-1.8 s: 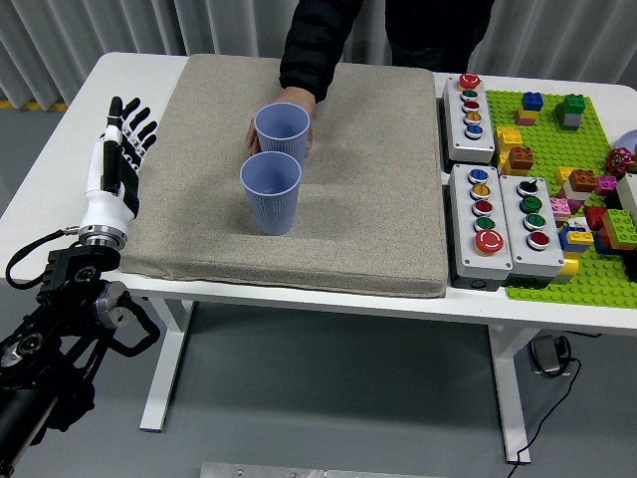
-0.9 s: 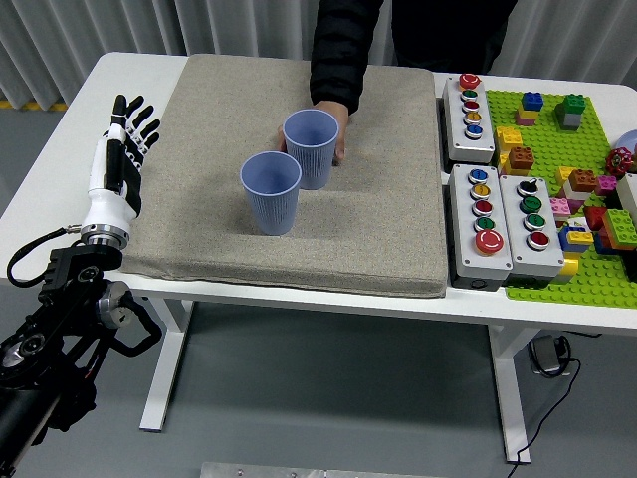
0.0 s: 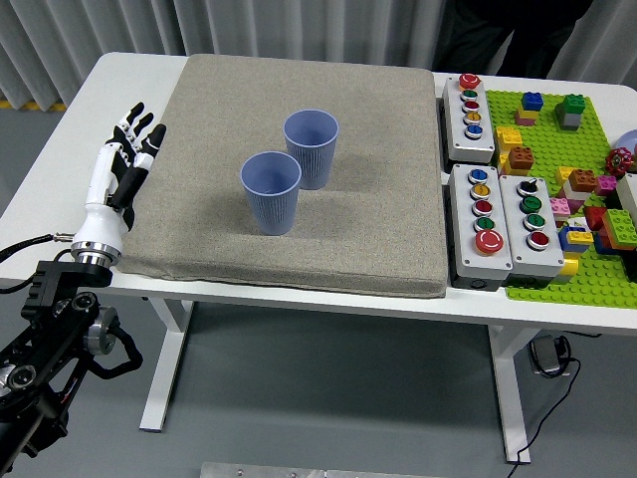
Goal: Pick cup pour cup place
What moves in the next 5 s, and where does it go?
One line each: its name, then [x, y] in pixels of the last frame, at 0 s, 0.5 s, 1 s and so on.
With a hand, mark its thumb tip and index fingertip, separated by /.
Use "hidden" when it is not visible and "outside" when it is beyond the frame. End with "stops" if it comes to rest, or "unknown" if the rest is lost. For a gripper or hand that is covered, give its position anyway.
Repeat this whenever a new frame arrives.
robot hand: [162, 126]/[141, 105] [208, 189]/[171, 138] [244, 216]/[199, 155] [266, 215]/[223, 157] [283, 211]/[240, 154] [293, 208]/[252, 154] [298, 209]/[258, 155] [304, 207]/[263, 154] [307, 206]/[265, 153] [304, 202]/[263, 159] [308, 204]/[267, 164]

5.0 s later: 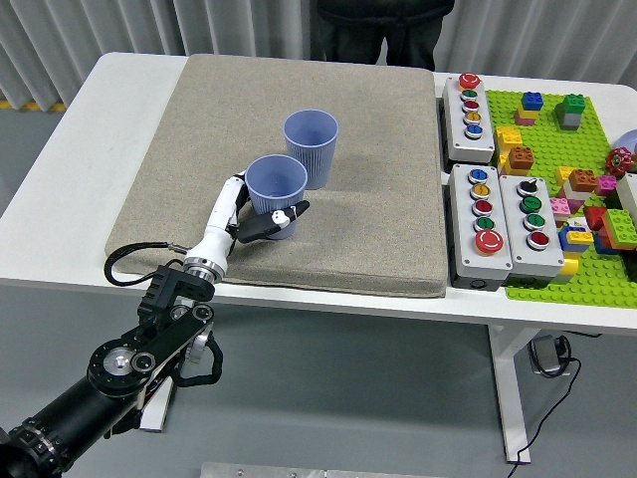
blue ribbed cup: [276, 194] [268, 191] [253, 155] [243, 122] [251, 105] [262, 102] [260, 100] [259, 100] [264, 92] [271, 91] [276, 94]
robot hand: [308, 204]/[267, 164] [300, 197]/[259, 161] [285, 169]/[248, 125] [274, 145]/[241, 93] [278, 137]/[255, 81] [286, 137]/[271, 78] [280, 136]/[274, 73] [276, 135]/[275, 72] [280, 128]/[279, 65] [285, 127]/[287, 64] [289, 129]/[293, 67]

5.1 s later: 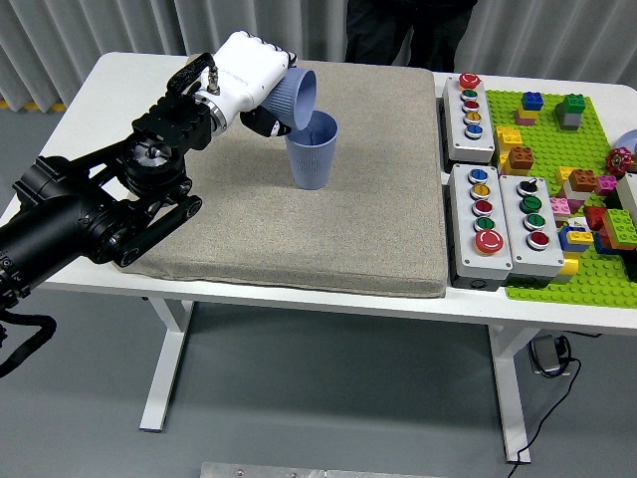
blue ribbed cup: [278, 95] [277, 96] [271, 87] [261, 54] [227, 79] [204, 101] [223, 147] [234, 178] [234, 185] [231, 189] [229, 191]
robot hand: [290, 129]/[295, 68] [289, 131]/[294, 68] [289, 123]/[285, 59] [293, 87]/[260, 28] [262, 83]/[214, 50] [243, 104]/[187, 82] [260, 149]/[209, 123] [270, 180]/[222, 152] [270, 187]/[222, 159] [266, 191]/[219, 162] [264, 194]/[217, 165]

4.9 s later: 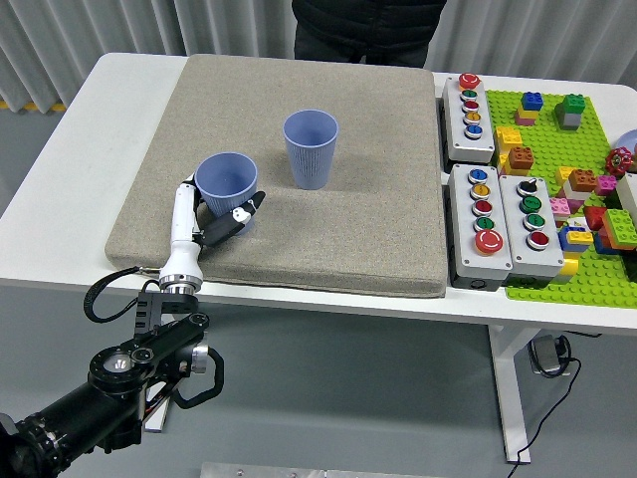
robot hand: [263, 194]/[216, 165] [269, 195]/[222, 162] [273, 193]/[226, 153] [272, 193]/[226, 147] [268, 193]/[220, 146] [264, 196]/[213, 146] [255, 198]/[203, 146] [233, 171]/[177, 117] [129, 78]/[114, 62] [110, 90]/[128, 88] [112, 96]/[131, 94]

